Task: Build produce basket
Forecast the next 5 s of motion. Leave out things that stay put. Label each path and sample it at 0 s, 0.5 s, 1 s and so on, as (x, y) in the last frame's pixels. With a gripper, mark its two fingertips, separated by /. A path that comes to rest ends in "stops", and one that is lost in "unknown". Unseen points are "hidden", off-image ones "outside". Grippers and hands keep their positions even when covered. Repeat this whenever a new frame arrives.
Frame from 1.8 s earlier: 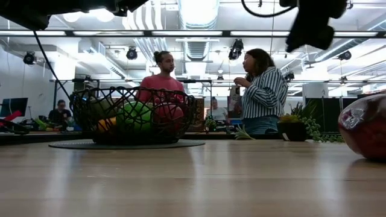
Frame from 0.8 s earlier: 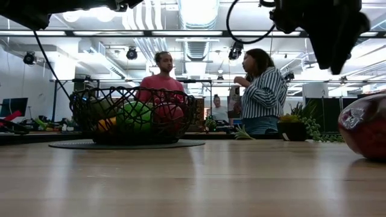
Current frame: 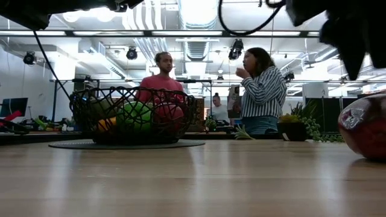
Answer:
dark red apple: (375, 127) (375, 127) (375, 127) (375, 127) (375, 127) (375, 127) (375, 127) (336, 112) (251, 84) (182, 66) (134, 56)
robot's right gripper: outside/(361, 81) outside/(364, 94) outside/(361, 94) outside/(357, 102) outside/(358, 109) outside/(358, 124) outside/(354, 128) outside/(324, 107) (261, 83)/(246, 77) (158, 33)/(168, 44) (130, 38)/(144, 52)

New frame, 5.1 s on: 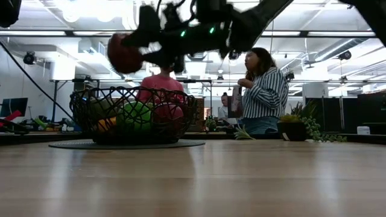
dark red apple: (125, 54) (120, 77) (120, 89) (120, 89) (120, 88) (120, 86) (122, 80) (121, 86) (120, 91) (115, 98) (109, 102)
robot's right gripper: (125, 41)/(139, 55) (115, 66)/(132, 75) (116, 79)/(133, 85) (118, 84)/(135, 87) (117, 84)/(128, 74) (119, 82)/(127, 72) (117, 73)/(132, 73) (117, 78)/(133, 87) (116, 77)/(132, 86) (117, 77)/(135, 87) (128, 61)/(144, 71)

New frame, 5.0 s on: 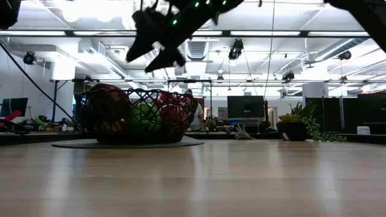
dark red apple: (109, 102) (109, 102) (109, 102) (109, 102) (109, 102) (108, 102) (108, 103) (107, 104) (108, 104) (120, 90) (144, 57)
robot's left gripper: outside outside (148, 18)/(150, 13) (129, 60)/(123, 54) (117, 85)/(110, 79) (117, 87)/(107, 82) (121, 87)/(110, 83) (114, 92)/(102, 85) (114, 100)/(102, 94) (116, 95)/(107, 91) (147, 50)/(146, 46)
robot's right gripper: (128, 61)/(144, 71) (175, 46)/(187, 53) (210, 46)/(217, 56) (220, 50)/(225, 59) (222, 55)/(226, 63) (222, 55)/(226, 63) (222, 55)/(226, 63) (223, 58)/(228, 66) (223, 58)/(228, 66) (223, 58)/(228, 66) (218, 43)/(223, 53)

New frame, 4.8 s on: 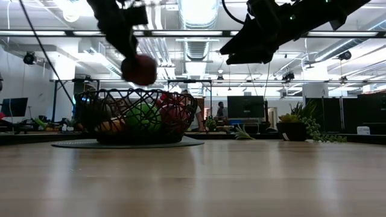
dark red apple: (139, 70) (153, 39) (164, 13) (166, 7) (168, 1) (171, 0) (172, 0) (172, 1) (171, 4) (170, 22) (146, 55)
robot's left gripper: (137, 69)/(133, 66) (154, 31)/(154, 25) (158, 15)/(157, 8) (155, 1)/outside outside outside outside (168, 4)/outside (161, 9)/outside (142, 8)/outside outside
robot's right gripper: (220, 53)/(225, 62) (219, 23)/(224, 36) outside/(213, 15) outside/(185, 6) outside outside outside outside outside (164, 1)/(177, 14) (142, 40)/(155, 53)

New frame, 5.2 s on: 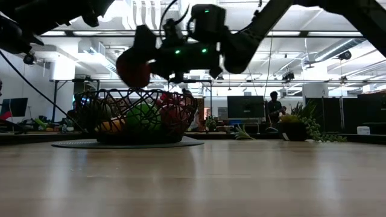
dark red apple: (133, 69) (123, 82) (116, 95) (113, 101) (112, 102) (112, 102) (112, 102) (112, 103) (111, 104) stops
robot's left gripper: outside outside outside outside outside (135, 30)/(136, 15) (139, 54)/(141, 43) (121, 76)/(121, 76) (120, 80)/(120, 80) (106, 88)/(106, 88) (119, 80)/(119, 80)
robot's right gripper: (127, 53)/(142, 64) (114, 68)/(130, 76) (104, 79)/(122, 87) (103, 84)/(123, 92) (108, 76)/(128, 84) (132, 48)/(147, 55) (174, 48)/(182, 56) (184, 49)/(191, 59) (185, 51)/(192, 61) stops

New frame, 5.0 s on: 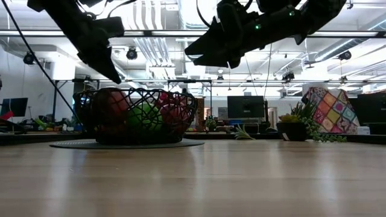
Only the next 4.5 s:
robot's left gripper: (119, 80)/(119, 80) (113, 76)/(113, 76) (112, 84)/(112, 84) (113, 83)/(113, 83) (114, 82)/(114, 82) (119, 57)/(119, 57) (116, 37)/(116, 37) (108, 35)/(108, 35) (104, 35)/(104, 35) (100, 32)/(100, 32)
robot's right gripper: (185, 52)/(192, 62) (187, 57)/(194, 66) (188, 58)/(194, 66) (188, 58)/(194, 66) (188, 58)/(194, 66) (189, 59)/(194, 65) (210, 57)/(214, 60) (240, 42)/(240, 47) (269, 37)/(267, 45) (285, 33)/(282, 41)

